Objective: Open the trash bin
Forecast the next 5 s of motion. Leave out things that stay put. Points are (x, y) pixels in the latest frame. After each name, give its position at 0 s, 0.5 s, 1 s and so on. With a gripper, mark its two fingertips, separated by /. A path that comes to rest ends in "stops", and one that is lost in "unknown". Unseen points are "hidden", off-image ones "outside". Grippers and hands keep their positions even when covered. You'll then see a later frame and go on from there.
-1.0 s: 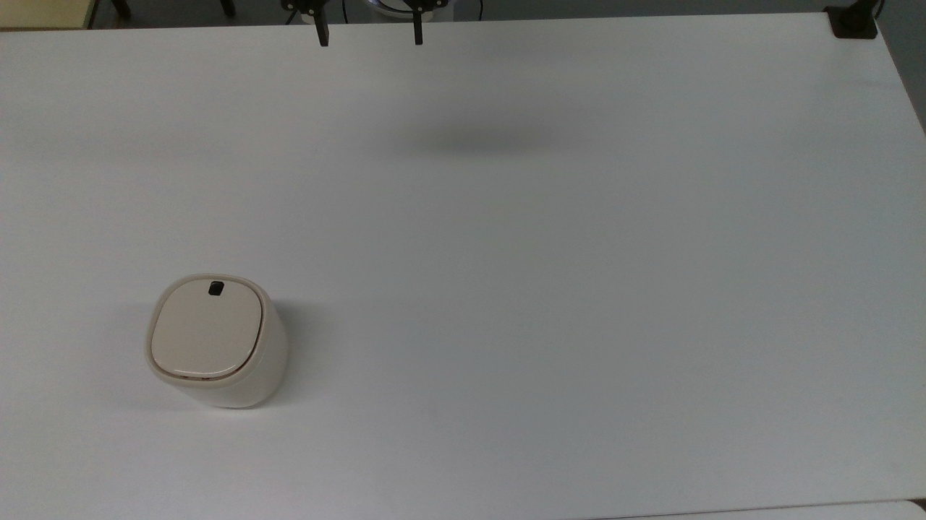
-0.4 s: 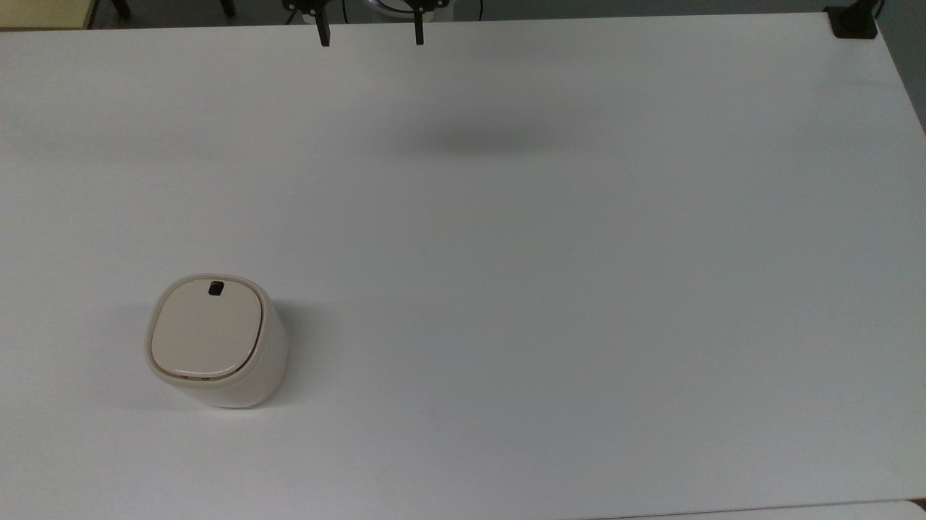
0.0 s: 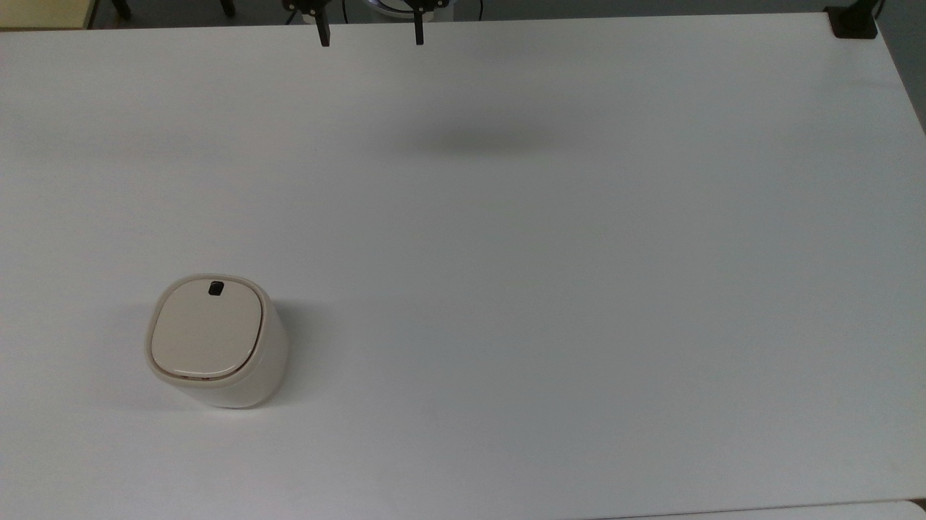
gripper: (329, 43)/(414, 42) (326, 43)/(410, 42) (316, 46)/(401, 38) (314, 55)/(363, 51) (280, 113)/(282, 113) (225, 217)/(226, 217) (203, 283)/(204, 283) (210, 295)/(211, 295) (211, 297)/(212, 298) (191, 262)/(193, 263) (264, 170)/(270, 171)

